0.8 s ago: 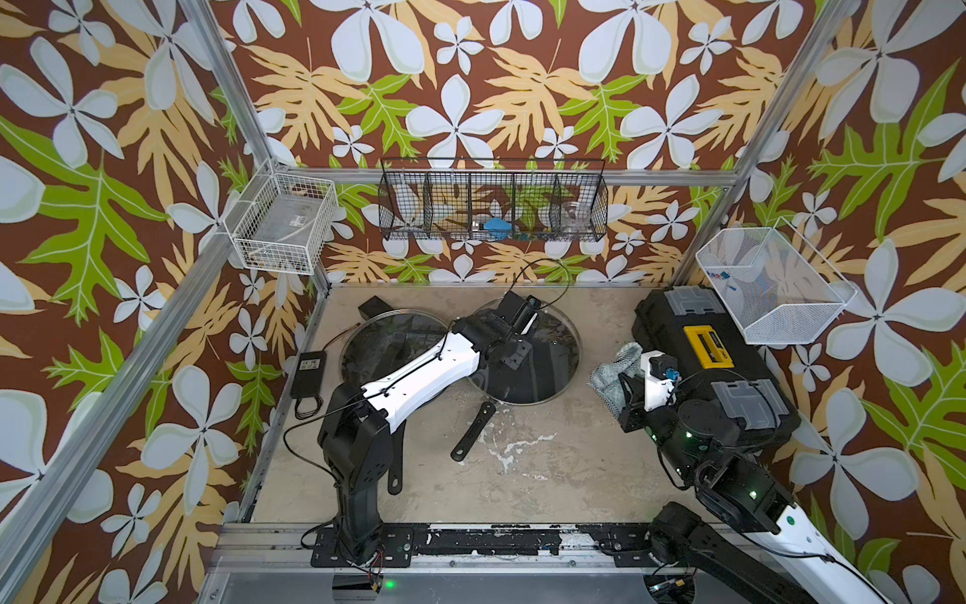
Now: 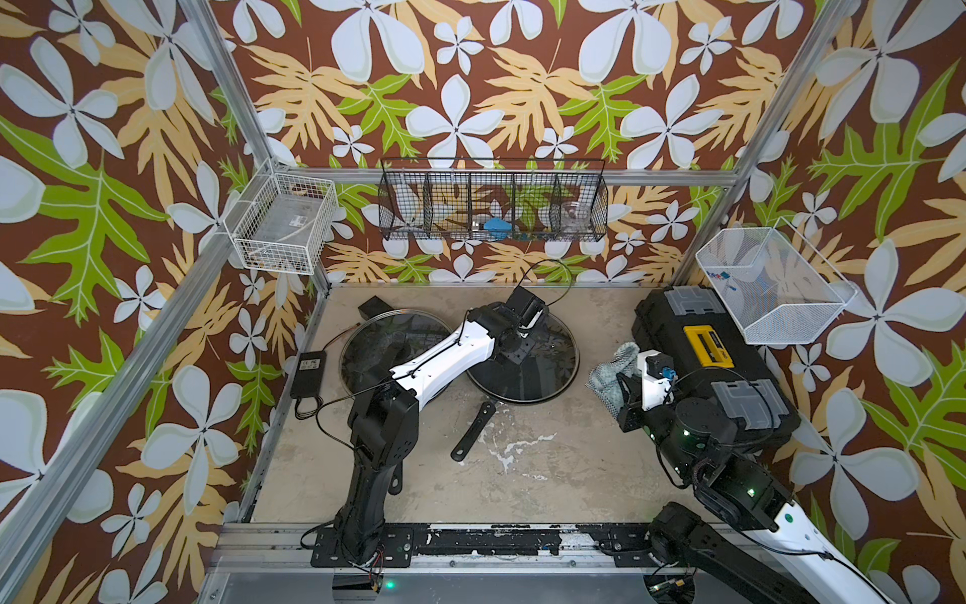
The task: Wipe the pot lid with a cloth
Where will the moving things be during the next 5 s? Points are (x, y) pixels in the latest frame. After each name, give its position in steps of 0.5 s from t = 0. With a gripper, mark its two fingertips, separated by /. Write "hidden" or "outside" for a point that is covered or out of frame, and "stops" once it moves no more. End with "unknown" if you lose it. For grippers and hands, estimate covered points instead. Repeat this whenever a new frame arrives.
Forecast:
grey-green cloth: (616, 381) (616, 381) (616, 381) (614, 381) (612, 381) (608, 385) (599, 395) (588, 405) stops
robot's left gripper: (511, 341)/(520, 349) (508, 343)/(518, 349) (511, 343)/(520, 349) (509, 344)/(519, 350) (508, 344)/(518, 350) (503, 330)/(530, 345) (474, 323)/(512, 340) (424, 341)/(466, 353) (378, 340)/(420, 338) (352, 359)/(392, 348) (357, 369)/(397, 362)
robot's right gripper: (617, 374)/(619, 373) (616, 374)/(618, 373) (616, 374)/(619, 373) (615, 375)/(617, 374) (614, 375)/(617, 374) (609, 378)/(612, 378) (598, 392)/(600, 392) (580, 399)/(596, 398) (595, 359)/(635, 362) (623, 359)/(666, 368) (630, 363)/(672, 372)

